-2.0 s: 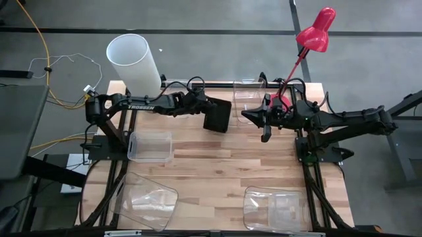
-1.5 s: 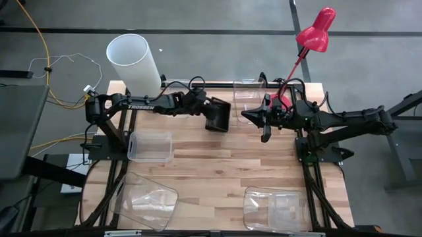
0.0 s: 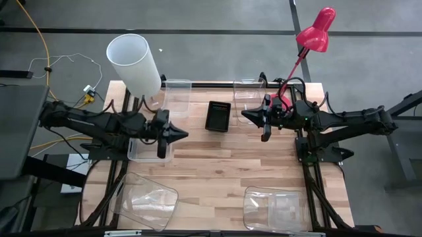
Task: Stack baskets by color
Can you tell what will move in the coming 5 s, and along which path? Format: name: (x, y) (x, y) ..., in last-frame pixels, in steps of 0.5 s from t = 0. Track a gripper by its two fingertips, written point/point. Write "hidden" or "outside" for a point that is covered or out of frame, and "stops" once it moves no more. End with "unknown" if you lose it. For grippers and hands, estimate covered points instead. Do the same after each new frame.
translucent white basket: (150, 147) (150, 147) (150, 147) (150, 146) (163, 120) (177, 93) (178, 89) (176, 91) (176, 95) (177, 99) (178, 103)
robot's left gripper: (188, 134)/(188, 134) (175, 148)/(175, 152) (156, 155)/(155, 165) (158, 154)/(157, 164) (160, 158)/(160, 158) (186, 106)/(186, 106) (190, 82)/(190, 82) (188, 87)/(188, 87) (194, 90)/(194, 90) (190, 93)/(190, 93) (189, 93)/(189, 93)

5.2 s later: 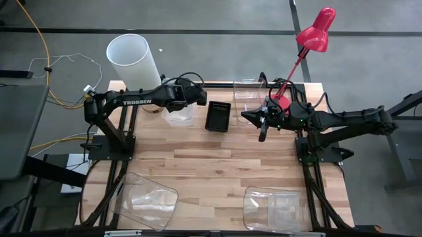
translucent white basket: (178, 105) (179, 104) (179, 104) (179, 103) (180, 103) (180, 103) (179, 100) (176, 89) (176, 96) (178, 99) (179, 102)
robot's left gripper: (189, 93)/(190, 93) (187, 93)/(193, 94) (186, 89)/(194, 94) (177, 113)/(178, 123) (179, 117)/(179, 125) (181, 115)/(181, 123) (183, 119)/(183, 119) (183, 106)/(183, 106) (181, 114)/(181, 114) (183, 119)/(183, 119) (188, 119)/(188, 119)

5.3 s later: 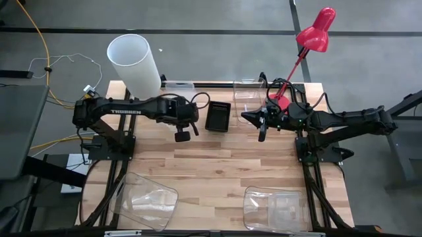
clear plastic bin: (274, 209) (274, 209) (274, 209) (274, 209) (274, 209) (274, 209) (274, 209) (274, 209) (274, 209) (277, 209) (280, 202)
robot's left gripper: (187, 121)/(187, 121) (188, 123)/(188, 123) (188, 120)/(188, 121) (193, 113)/(194, 121) (201, 105)/(203, 113) (183, 110)/(183, 117) stops
robot's right gripper: (241, 114)/(241, 114) (241, 114)/(241, 114) (241, 114)/(241, 114) (241, 114)/(241, 114) (241, 112)/(241, 112) (241, 113)/(241, 113) (256, 158)/(256, 156) (296, 203)/(303, 202) (287, 208)/(294, 205) (285, 204)/(288, 202) (293, 209)/(293, 209)

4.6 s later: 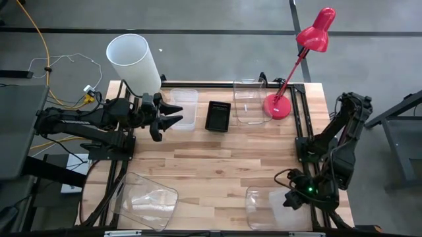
translucent white basket: (183, 109) (183, 109) (183, 109) (182, 109) (184, 110) (187, 110) (190, 110) (192, 111) stops
translucent white basket: (183, 110) (183, 110) (183, 110) (182, 110) (184, 110) (187, 111) (190, 111) (192, 111) stops
translucent white basket: (289, 210) (292, 206) (255, 138) (206, 104) (193, 99) (189, 101) (190, 103) (191, 106) stops
clear plastic bin: (278, 209) (280, 200) stops
robot's left gripper: (183, 109)/(183, 116) (183, 109)/(183, 116) (181, 107)/(180, 114) (154, 90)/(150, 99) (156, 89)/(152, 97) stops
robot's right gripper: (286, 205)/(287, 204) (292, 205)/(292, 205) (263, 148)/(263, 148) (213, 124)/(213, 124) (193, 116)/(193, 116) (194, 118)/(194, 118) (200, 121)/(200, 121) (202, 122)/(202, 121) (208, 121)/(207, 111) (207, 112)/(209, 103) (203, 108)/(209, 103)

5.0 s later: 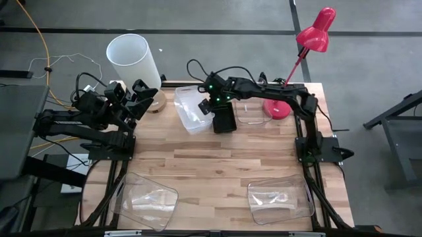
robot's right gripper: (203, 108)/(209, 103) (203, 103)/(207, 102) (203, 105)/(205, 104) (203, 104)/(203, 104) (203, 99)/(203, 99) (203, 97)/(203, 97) (201, 97)/(201, 97) (200, 99)/(200, 99) (197, 99)/(201, 97) (195, 98)/(199, 94) (189, 130)/(190, 123)

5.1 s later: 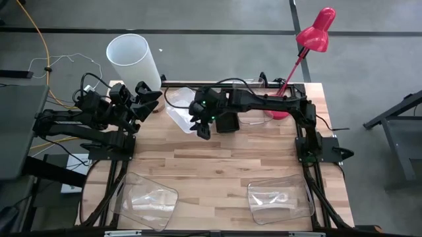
translucent white basket: (188, 112) (187, 112) (190, 113) (194, 114) (197, 115) (201, 116) (201, 117) (202, 120) stops
translucent white basket: (188, 113) (187, 113) (190, 114) (194, 116) (198, 118) (201, 119) stops
translucent white basket: (187, 110) (186, 110) (189, 110) (192, 109) (196, 109) (200, 112) (201, 114) (201, 118) stops
robot's right gripper: (191, 130)/(191, 123) (193, 130)/(194, 124) (190, 123)/(190, 122) (194, 107)/(194, 107) (195, 125)/(195, 125) (201, 133)/(201, 133) (202, 134)/(202, 134) (199, 130)/(199, 124) (212, 126)/(212, 118) (229, 126)/(231, 119) (223, 133)/(224, 132)

